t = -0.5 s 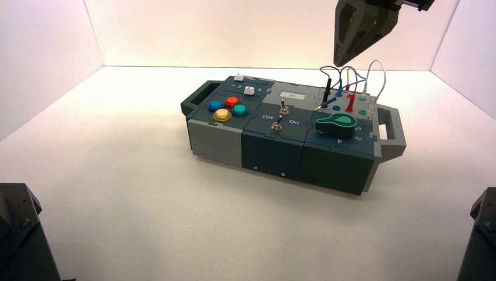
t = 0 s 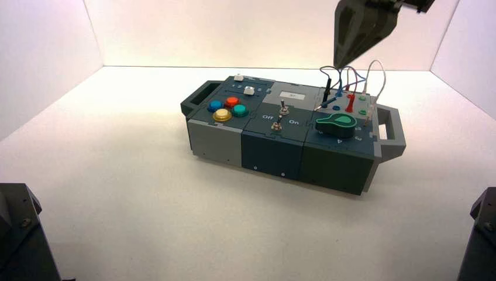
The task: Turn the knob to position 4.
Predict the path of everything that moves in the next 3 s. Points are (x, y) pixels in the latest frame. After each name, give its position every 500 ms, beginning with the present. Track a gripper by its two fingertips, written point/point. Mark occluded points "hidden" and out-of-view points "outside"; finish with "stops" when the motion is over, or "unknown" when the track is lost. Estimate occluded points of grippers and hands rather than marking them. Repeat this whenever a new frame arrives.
black robot gripper: (336, 67)/(339, 68) (327, 87)/(331, 88) (319, 107)/(323, 108) (318, 119)/(321, 120) (324, 125)/(327, 126) (326, 130)/(330, 131) (328, 130)/(331, 131)

